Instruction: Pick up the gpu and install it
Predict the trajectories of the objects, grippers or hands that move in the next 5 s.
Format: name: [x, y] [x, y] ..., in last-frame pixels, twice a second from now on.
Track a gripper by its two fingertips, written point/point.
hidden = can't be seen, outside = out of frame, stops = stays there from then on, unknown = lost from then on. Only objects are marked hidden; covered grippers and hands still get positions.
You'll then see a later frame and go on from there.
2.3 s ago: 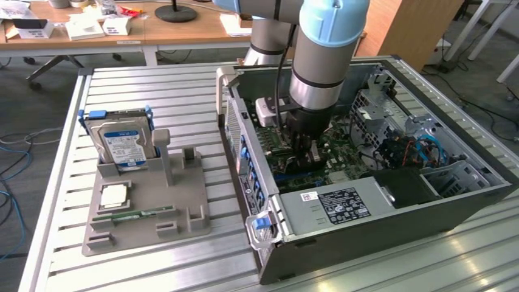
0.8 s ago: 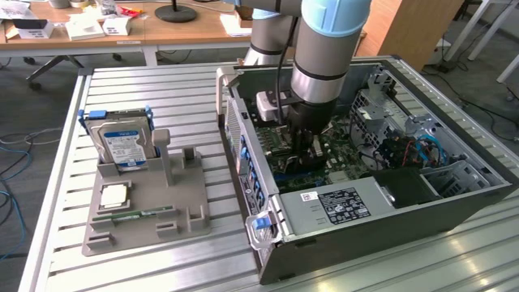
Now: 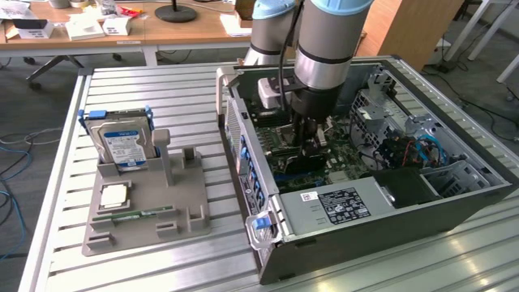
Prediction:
gripper: [299, 145]/[304, 157] [299, 140]/[305, 151] [300, 136]/[305, 148] [300, 136]/[305, 148] [299, 136]/[305, 148] [299, 136]/[304, 148] [299, 136]/[305, 148] [299, 136]/[305, 148] [300, 134]/[305, 146] [302, 134]/[307, 145] [303, 133]/[309, 144]

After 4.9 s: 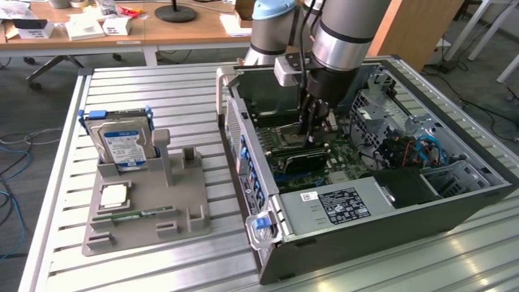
gripper: [303, 133]/[309, 145] [304, 130]/[310, 142] [305, 129]/[310, 140] [305, 128]/[310, 140] [305, 128]/[310, 140] [305, 128]/[310, 140] [306, 131]/[308, 137] [307, 134]/[307, 134] stops

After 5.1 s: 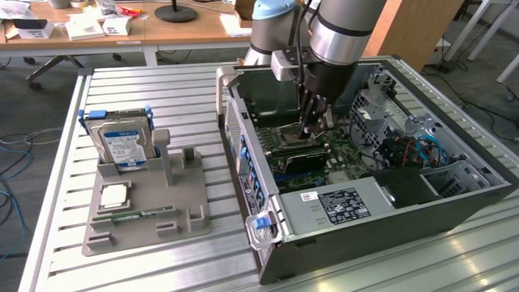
gripper: [304, 136]/[304, 136] [303, 139]/[303, 139] [303, 139]/[303, 139] [302, 139]/[302, 139] [301, 141]/[302, 141] [301, 142]/[301, 142] [300, 142]/[300, 143] [301, 144]/[301, 144] [300, 146]/[300, 146] stops

